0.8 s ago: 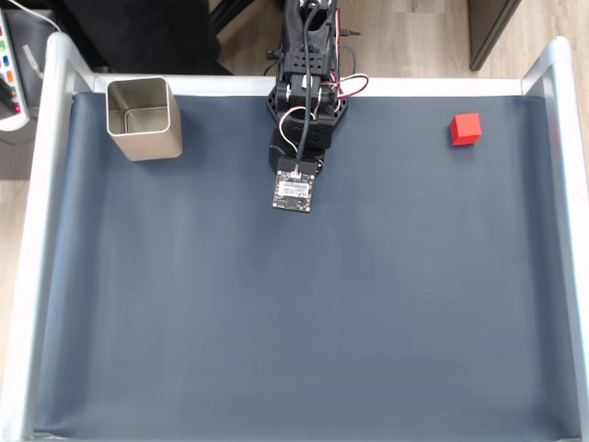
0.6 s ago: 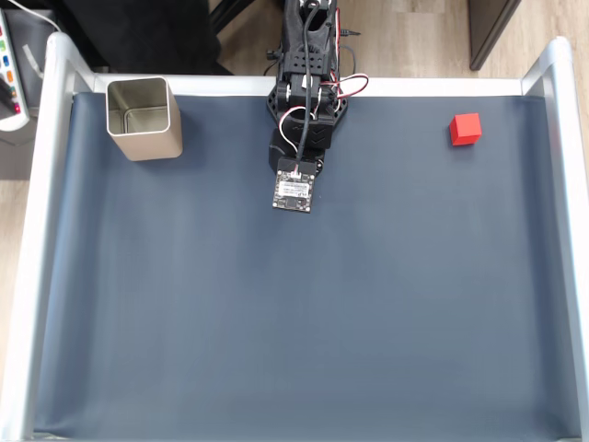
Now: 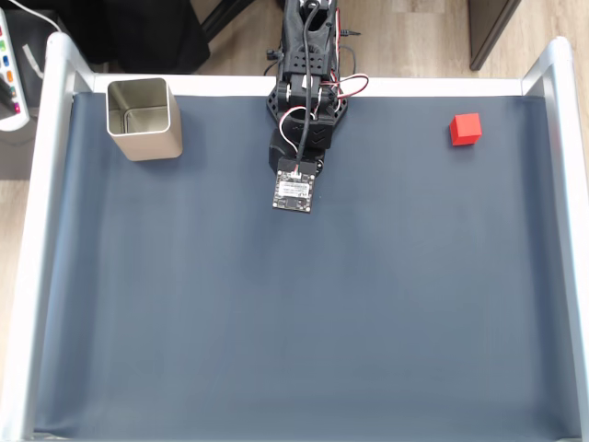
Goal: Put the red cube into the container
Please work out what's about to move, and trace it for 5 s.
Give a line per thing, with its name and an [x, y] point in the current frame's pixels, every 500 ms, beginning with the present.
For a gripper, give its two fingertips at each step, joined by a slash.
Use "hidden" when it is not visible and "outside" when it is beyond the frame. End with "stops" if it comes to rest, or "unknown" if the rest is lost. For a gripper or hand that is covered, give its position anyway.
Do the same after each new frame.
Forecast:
gripper: [293, 191]/[293, 191] [297, 191]/[297, 191] [313, 212]/[313, 212] [392, 206]/[392, 206] [422, 163]/[427, 156] [459, 158]/[461, 125] [477, 133]/[471, 99] [466, 134]/[461, 101] [464, 142]/[460, 110] [470, 143]/[469, 127] [473, 142]/[473, 127]

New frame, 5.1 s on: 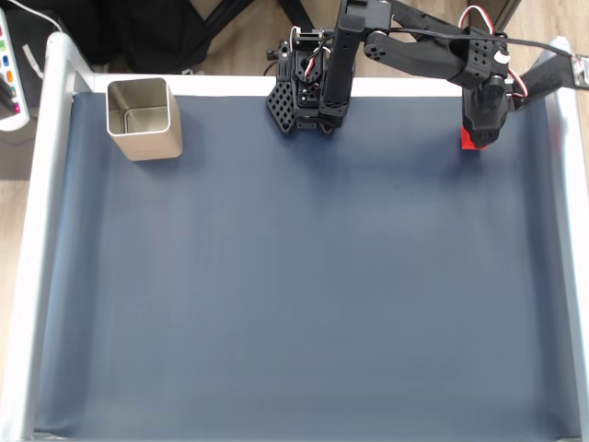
red cube: [476, 134] [480, 213] [380, 256] [202, 204] [156, 119] [142, 104] [132, 95] [140, 110] [147, 124] [150, 130] [150, 130]
gripper: [474, 143]/[474, 128] [470, 209]/[481, 195] [321, 285]/[341, 284] [180, 191]/[196, 202] [147, 103]/[155, 119] [124, 87]/[128, 104] [116, 90]/[120, 107] [109, 93]/[114, 119] [119, 133]/[120, 136] [212, 224]/[212, 224] [283, 220]/[283, 220]

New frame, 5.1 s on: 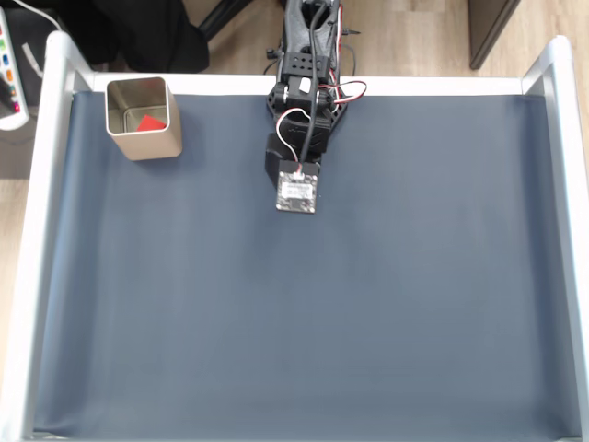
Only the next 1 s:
gripper: [287, 209]/[287, 209] [290, 190]/[290, 190] [290, 190]/[291, 190]

